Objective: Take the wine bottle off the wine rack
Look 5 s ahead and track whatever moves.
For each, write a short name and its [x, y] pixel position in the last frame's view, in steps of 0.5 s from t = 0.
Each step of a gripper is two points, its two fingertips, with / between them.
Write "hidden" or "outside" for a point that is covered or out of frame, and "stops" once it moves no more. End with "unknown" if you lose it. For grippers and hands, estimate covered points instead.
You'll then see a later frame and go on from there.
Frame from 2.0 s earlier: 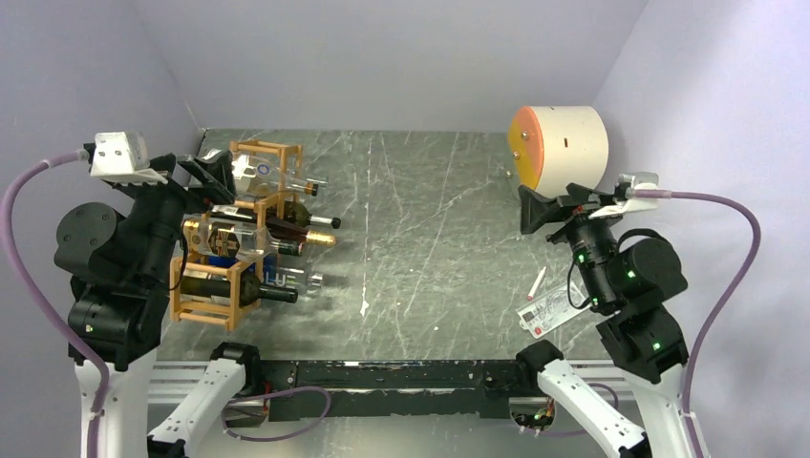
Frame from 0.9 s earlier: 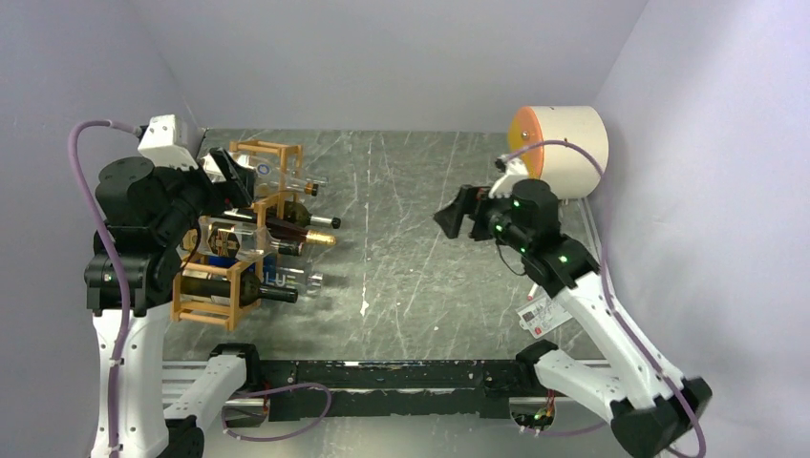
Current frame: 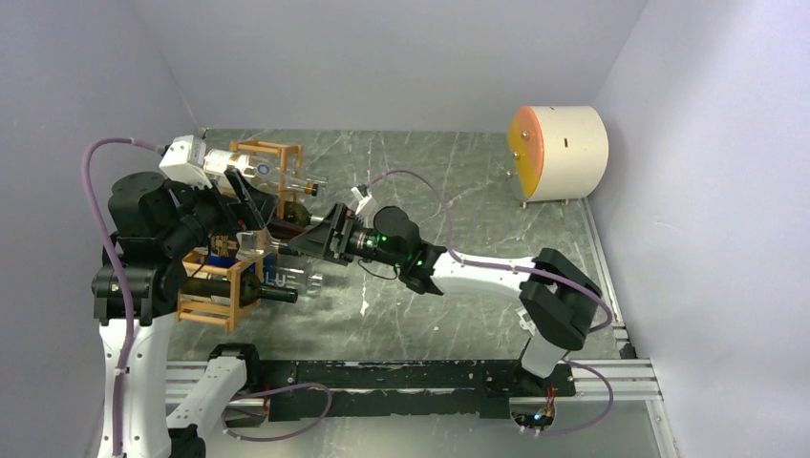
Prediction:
clear bottle with black and gold label: [238, 240] [238, 240] [238, 240] [238, 240] [238, 240] [244, 239] [258, 235] [290, 227] [360, 220] [419, 249] [466, 227]
robot's left gripper: [239, 199]/[277, 197] [240, 200]/[278, 198] [240, 200]/[278, 198] [240, 201]/[278, 199] [240, 202]/[277, 200] [240, 201]/[277, 199] [235, 194]/[274, 192] [226, 186]/[267, 184] [227, 183]/[268, 182] [233, 188]/[272, 187] [238, 193]/[277, 192]
robot's right gripper: [290, 242]/[306, 250] [277, 243]/[289, 254] [273, 247]/[280, 256] [270, 244]/[275, 250] [271, 245]/[275, 249] [280, 243]/[283, 248] [299, 237]/[301, 243] [341, 230]/[342, 237] [419, 227]/[420, 233] [454, 246]/[461, 252] [486, 207]/[497, 210]

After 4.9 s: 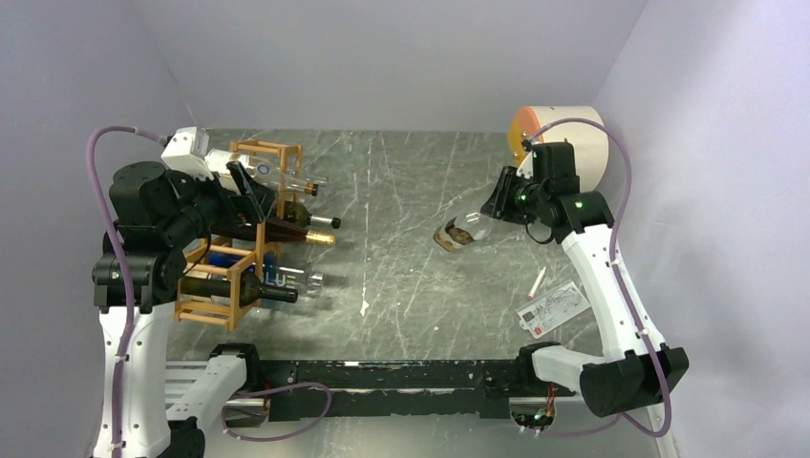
clear bottle with black and gold label: [463, 229] [483, 216] [488, 200] [487, 192] stops
robot's left gripper: [237, 193]/[276, 192] [240, 197]/[278, 196] [242, 202]/[280, 201] [244, 202]/[281, 201] [246, 204]/[282, 203] [248, 205]/[284, 203] [244, 205]/[281, 203] [241, 207]/[279, 204] stops
robot's right gripper: [483, 209]/[494, 212] [495, 196]/[507, 196] [492, 176]/[503, 174] [488, 169]/[499, 166] [484, 163]/[504, 160] [483, 146]/[516, 142] [372, 176]/[406, 163] [294, 281]/[315, 274] [308, 222]/[324, 227] [300, 188]/[311, 204] [298, 182]/[304, 204]

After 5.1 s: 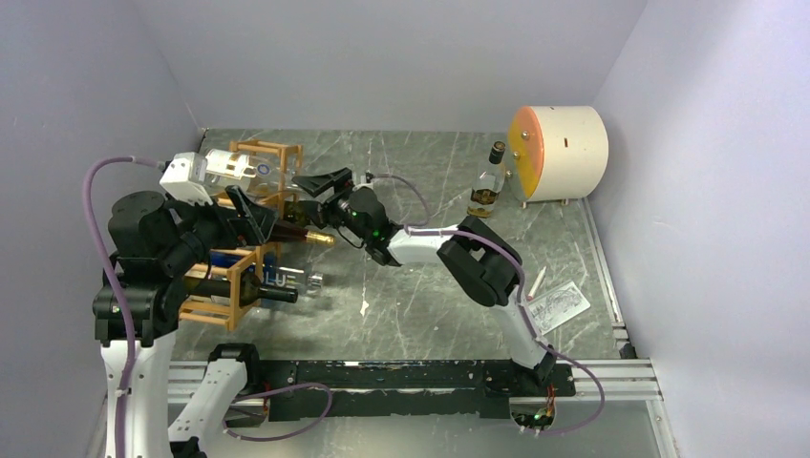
clear bottle with white label: [251, 172] [251, 172] [251, 172] [251, 172] [259, 171] [277, 170] [316, 154] [396, 175] [460, 243] [506, 227] [524, 220]
robot's right gripper: [295, 179]/[299, 201] [292, 169]/[292, 190] [289, 175]/[289, 184] [289, 171]/[290, 181] [296, 168]/[297, 178] [315, 165]/[316, 175] [354, 150]/[353, 160] [436, 159]/[440, 169] [475, 210]/[488, 213] [521, 191]/[534, 196] [541, 181]/[554, 186]

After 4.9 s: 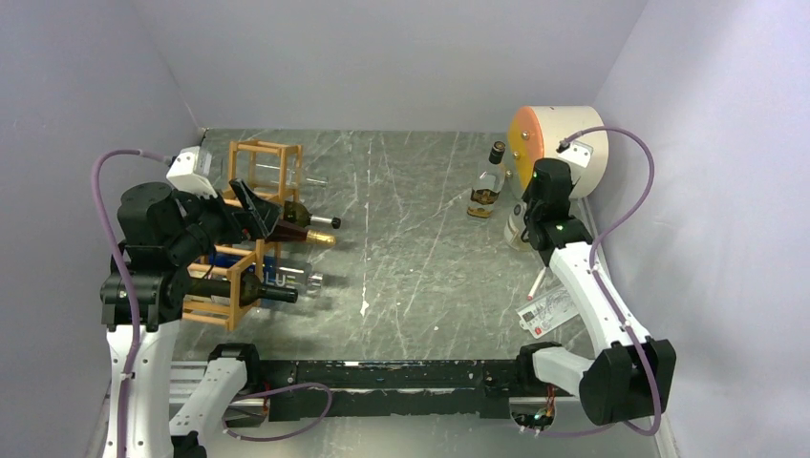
robot's right gripper: [541, 183]/[553, 188] [537, 177]/[549, 182] [524, 170]/[552, 181] [526, 145]/[563, 163] [367, 236]/[393, 234] [288, 289]/[304, 298] [263, 289]/[270, 298] [259, 296]/[266, 303] [259, 298]/[266, 304] [258, 292]/[265, 298] [260, 283]/[268, 288]

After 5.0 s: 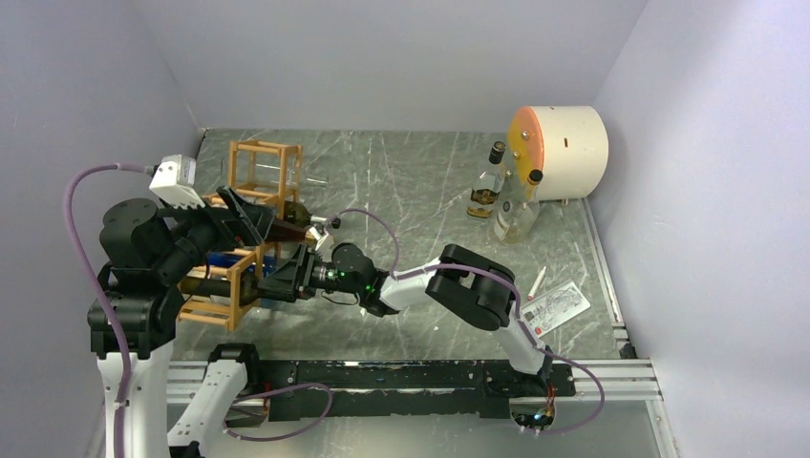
dark green wine bottle: [228, 287] [228, 287] [228, 287] [235, 288] [254, 290] [324, 272] [405, 245] [460, 233] [478, 219] [486, 232] [487, 225]
robot's right gripper: [260, 284]/[268, 289] [258, 288]/[266, 293] [258, 289]/[265, 294] [261, 292]/[265, 295] [298, 294]/[301, 297] [364, 280]/[368, 283] [434, 251]/[442, 252] [478, 236]/[490, 235] [482, 217]/[494, 215] [486, 220]/[498, 219] [485, 204]/[499, 203]

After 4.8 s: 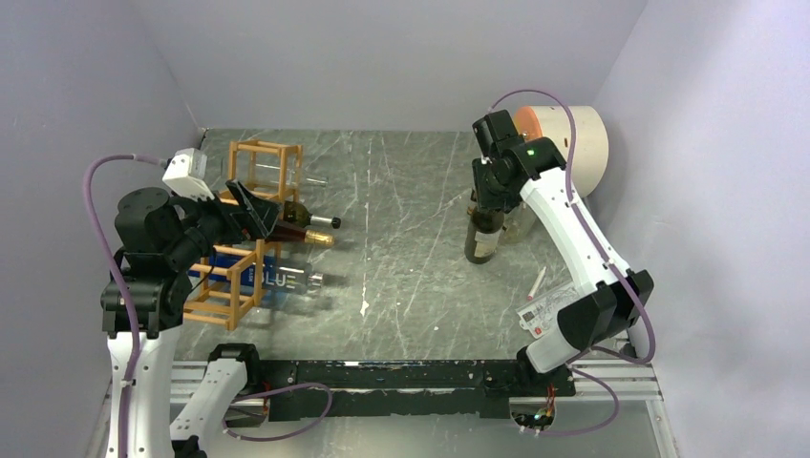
plain transparent glass bottle: [267, 175] [267, 175] [267, 175] [267, 175] [267, 175] [267, 175] [267, 175] [267, 175] [267, 175] [267, 175] [289, 179]
robot's left gripper: [245, 207]/[281, 204] [245, 207]/[281, 204] [245, 207]/[281, 204] [245, 207]/[281, 204] [243, 209]/[279, 206] [242, 213]/[278, 211] [238, 222]/[276, 222] [238, 225]/[276, 226] [240, 224]/[278, 226] [234, 226]/[274, 228] [226, 233]/[267, 232]
robot's right gripper: [485, 209]/[497, 208] [491, 195]/[503, 195] [487, 190]/[502, 190] [481, 174]/[514, 174] [395, 180]/[429, 175] [317, 184]/[343, 200] [304, 177]/[317, 203] [303, 169]/[310, 196] [311, 166]/[314, 187] [311, 168]/[311, 177] [332, 174]/[332, 184]

